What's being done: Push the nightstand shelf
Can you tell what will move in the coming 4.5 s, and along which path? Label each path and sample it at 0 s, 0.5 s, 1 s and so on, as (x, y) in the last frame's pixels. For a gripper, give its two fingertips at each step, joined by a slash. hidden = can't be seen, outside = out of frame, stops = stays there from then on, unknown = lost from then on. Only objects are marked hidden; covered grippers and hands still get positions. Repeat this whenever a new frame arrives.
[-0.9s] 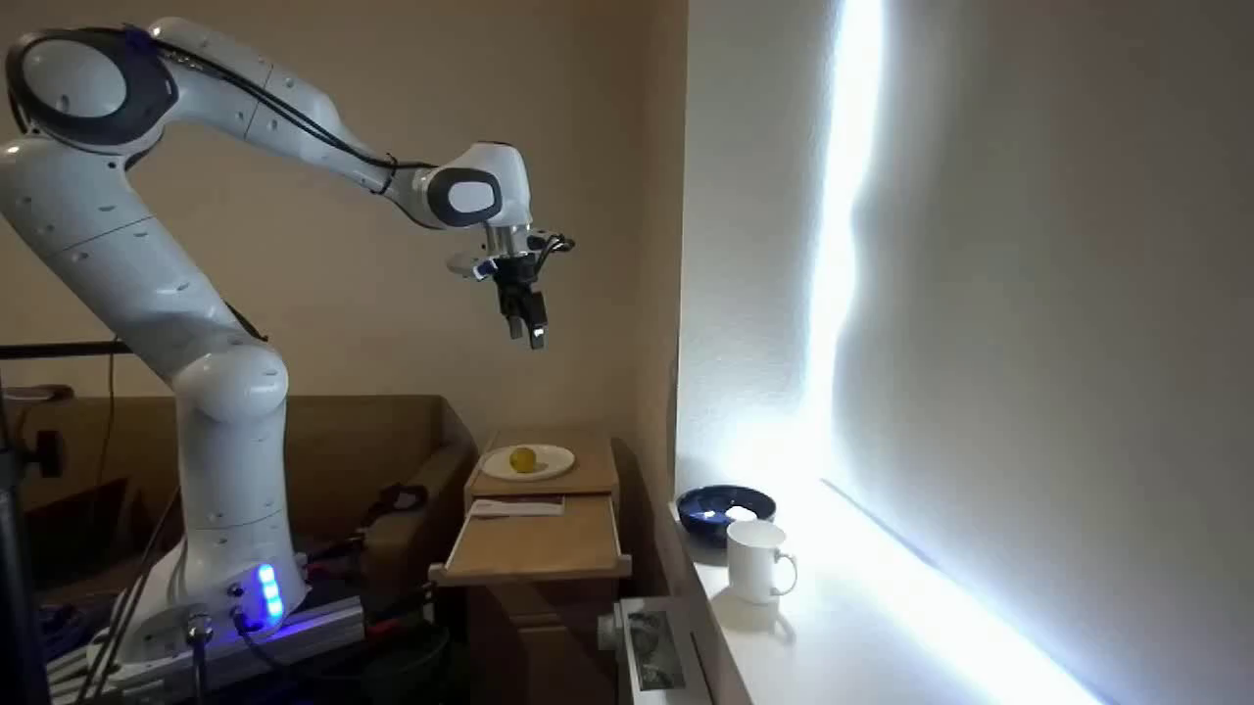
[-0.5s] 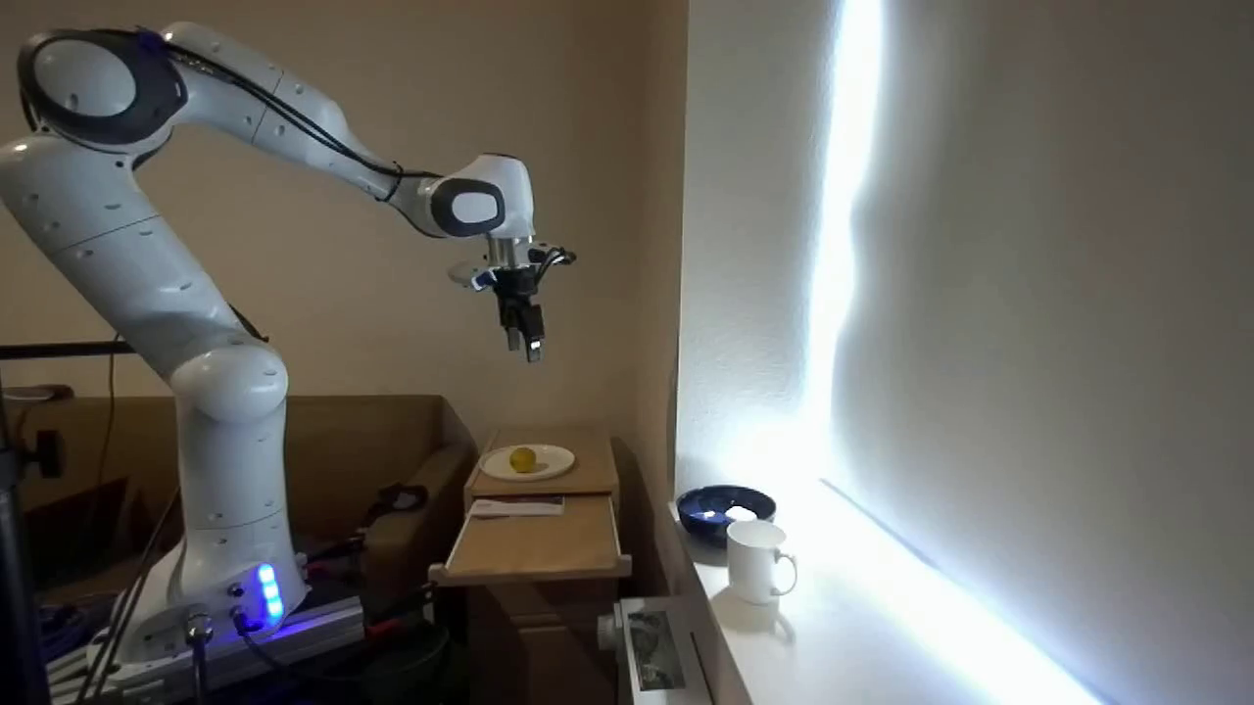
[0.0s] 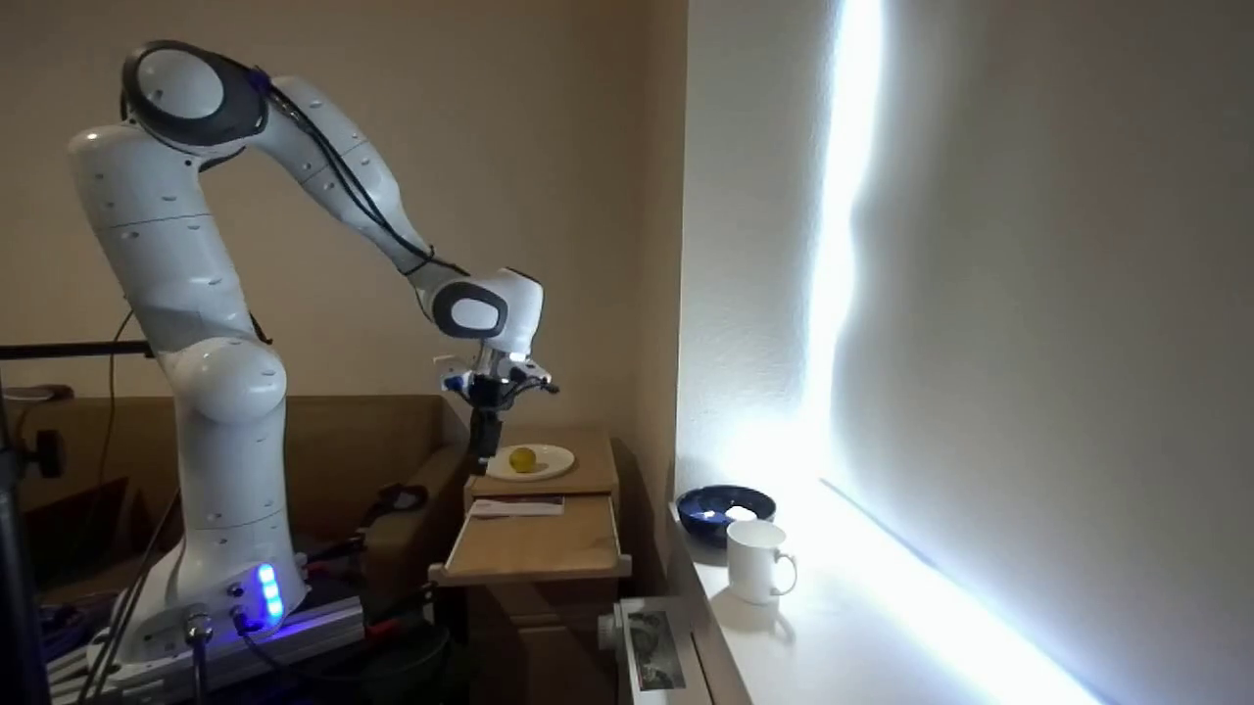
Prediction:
wooden pull-out shelf: (535, 539) (535, 539) (535, 539) (535, 539) (535, 538) (536, 531) (539, 517) stops
robot gripper: (480, 470)/(474, 458) (476, 565)/(492, 541) (481, 610)/(512, 586) (497, 609)/(526, 584) (512, 602)/(532, 579) (520, 593)/(535, 570) (522, 566)/(532, 546) (513, 563)/(522, 545) (504, 561)/(513, 543) (500, 560)/(507, 542)

